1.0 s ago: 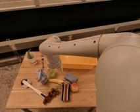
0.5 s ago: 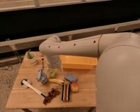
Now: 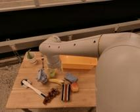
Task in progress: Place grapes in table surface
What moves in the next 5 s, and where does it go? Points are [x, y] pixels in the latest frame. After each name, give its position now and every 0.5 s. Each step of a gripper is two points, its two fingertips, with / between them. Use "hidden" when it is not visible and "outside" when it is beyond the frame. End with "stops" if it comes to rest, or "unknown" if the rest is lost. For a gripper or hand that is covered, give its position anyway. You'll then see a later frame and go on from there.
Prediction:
robot's right gripper: [49, 73]/[62, 72] [49, 73]/[62, 72] [49, 73]/[62, 72] [49, 73]/[62, 72] [49, 73]/[62, 72] [48, 75]/[62, 74] [45, 87]/[60, 85] [45, 93]/[58, 90] [43, 94]/[56, 91] [46, 93]/[57, 90] [51, 91]/[54, 91]

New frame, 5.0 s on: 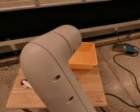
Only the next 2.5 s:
bunch of dark red grapes: hidden hidden [51, 87] [51, 85] [52, 83] [52, 82]
robot's right gripper: [51, 91]/[54, 91] [52, 89]/[53, 89] [53, 81]/[54, 81] [54, 73]/[55, 73] [50, 75]/[55, 75] [45, 78]/[59, 75]

